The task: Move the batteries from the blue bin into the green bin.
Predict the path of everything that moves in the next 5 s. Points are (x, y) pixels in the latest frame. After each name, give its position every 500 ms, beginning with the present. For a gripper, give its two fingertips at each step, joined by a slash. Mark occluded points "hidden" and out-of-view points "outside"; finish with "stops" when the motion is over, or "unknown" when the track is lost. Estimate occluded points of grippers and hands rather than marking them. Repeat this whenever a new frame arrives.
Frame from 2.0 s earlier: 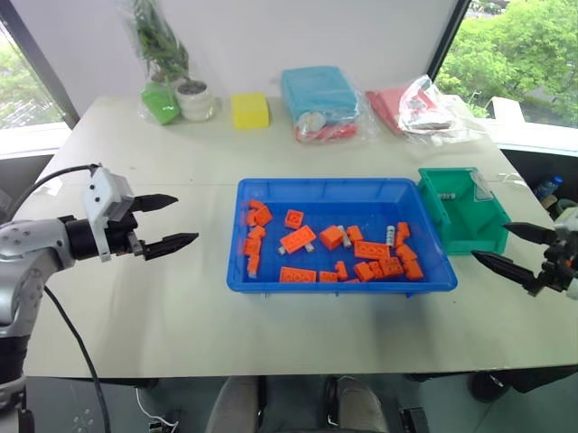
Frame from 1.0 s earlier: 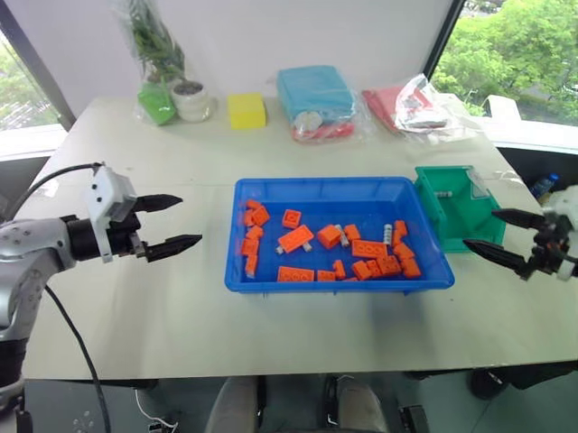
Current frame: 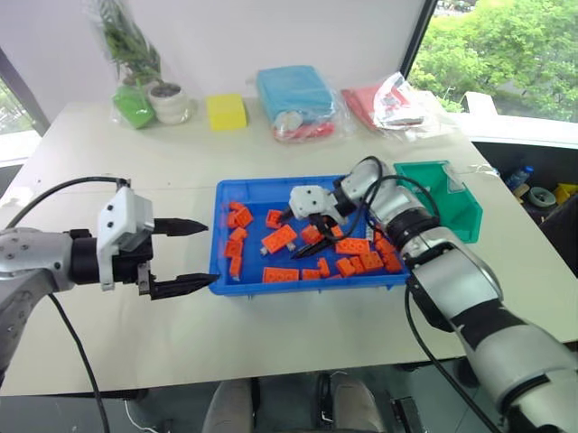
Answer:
long orange brick: (279, 238) (277, 238) (275, 236) (241, 216) (243, 243) (243, 243) (243, 241) (246, 241) stops
grey battery: (271, 246) (269, 246) (269, 246) (269, 246) (270, 246) (270, 246) (270, 223) (347, 199) (418, 219) hidden (440, 226)
small orange brick: (335, 231) (333, 231) (333, 231) (333, 231) (333, 231) (333, 231) (335, 231) (337, 231) (334, 231) (338, 229) (347, 225)
left gripper: (209, 227)/(220, 276) (202, 225)/(217, 272) (207, 218)/(221, 266) (210, 211)/(224, 259) (211, 208)/(226, 255) (212, 207)/(227, 254) (213, 210)/(229, 257) (221, 208)/(237, 252) (226, 204)/(244, 246) (228, 210)/(246, 250) (225, 212)/(245, 251)
right gripper: (276, 220)/(291, 258) (269, 222)/(282, 259) (270, 226)/(270, 249) (237, 207)/(237, 226) (248, 210)/(254, 245) (261, 231)/(271, 263) (266, 219)/(266, 226) (322, 175)/(318, 189) (363, 167)/(351, 189) (320, 211)/(313, 229) (294, 233)/(290, 243)

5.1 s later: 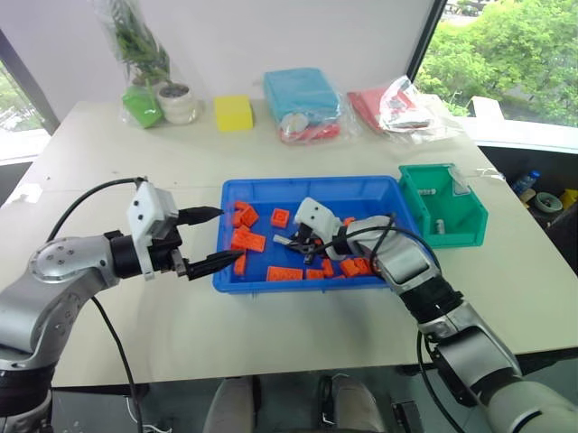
grey battery: (284, 241) (392, 195) (427, 212) hidden hidden hidden hidden hidden hidden (437, 204) (436, 204)
grey battery: hidden (343, 228) (338, 226) (340, 226) (342, 226) (343, 226) (342, 227) (342, 226) (384, 212) (449, 196) hidden
left gripper: (224, 212)/(245, 252) (224, 209)/(245, 249) (225, 208)/(246, 246) (225, 206)/(247, 244) (223, 204)/(246, 242) (221, 202)/(244, 240) (219, 200)/(243, 238) (218, 199)/(242, 237) (221, 197)/(245, 235) stops
right gripper: (289, 237)/(285, 245) (394, 181)/(384, 188) (405, 194)/(390, 206) (351, 210)/(344, 230) (347, 204)/(341, 230) (343, 197)/(338, 229) (343, 203)/(340, 237) (341, 208)/(340, 237) (386, 202)/(377, 222) (443, 192)/(421, 211) (409, 202)/(389, 223)

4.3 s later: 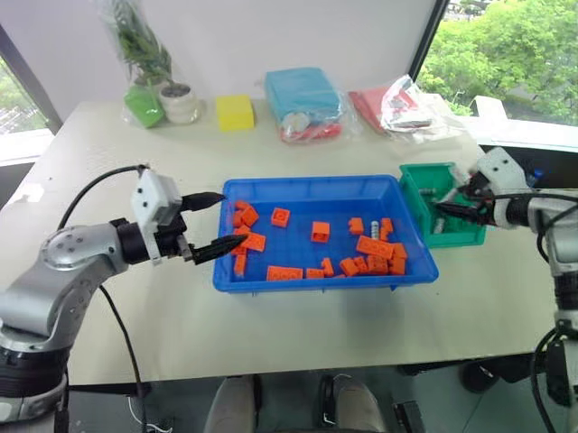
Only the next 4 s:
grey battery: (449, 196) hidden hidden hidden hidden hidden hidden (452, 226) (452, 226)
grey battery: (375, 230) (374, 230) (373, 229) (371, 229) (368, 229) (367, 230) (361, 224) (405, 207) (438, 221)
small orange brick: (356, 226) (355, 226) (354, 226) (353, 226) (353, 226) (352, 225) (343, 225) stops
right gripper: (456, 189)/(433, 206) (422, 198)/(402, 218) (389, 207)/(370, 230) (367, 213)/(350, 237) (362, 212)/(348, 238) (359, 211)/(350, 237) (358, 213)/(353, 229) (411, 195)/(400, 202) (449, 180)/(422, 190)

